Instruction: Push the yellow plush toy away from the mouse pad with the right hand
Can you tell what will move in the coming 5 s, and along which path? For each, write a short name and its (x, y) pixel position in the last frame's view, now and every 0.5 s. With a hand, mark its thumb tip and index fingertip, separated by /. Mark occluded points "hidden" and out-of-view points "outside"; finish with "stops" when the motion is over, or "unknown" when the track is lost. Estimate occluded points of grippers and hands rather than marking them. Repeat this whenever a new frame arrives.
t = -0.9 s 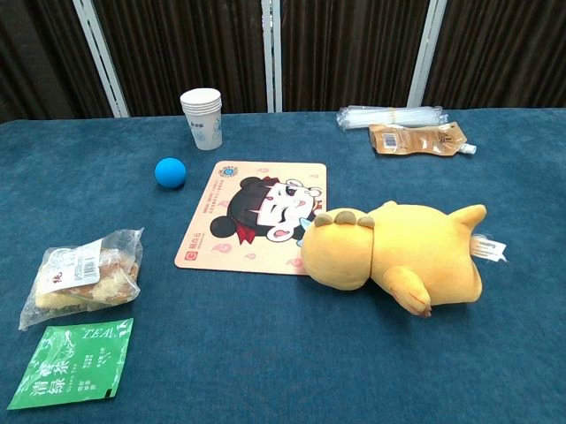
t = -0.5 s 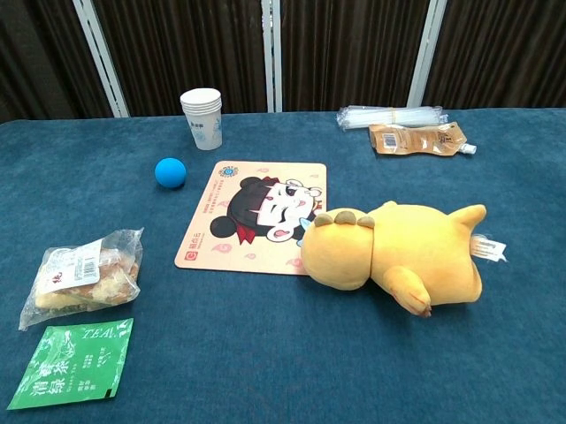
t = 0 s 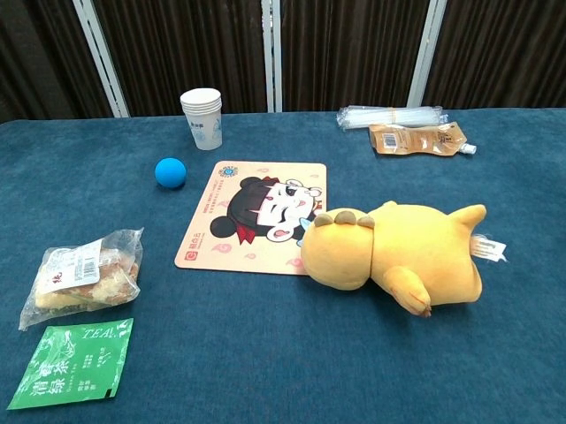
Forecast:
yellow plush toy: (395, 252) (395, 252) (395, 252) (395, 252) (395, 252) (405, 246) (402, 248) (394, 253) (393, 251) (405, 241) (417, 235)
right robot hand: outside outside (509, 191)/(459, 145) (450, 224)/(404, 177) (421, 250)/(378, 201) (433, 255)/(392, 202) (430, 255)/(390, 203) (391, 254)/(356, 206) (383, 255)/(353, 204) (414, 242)/(382, 194) (447, 217)/(415, 174)

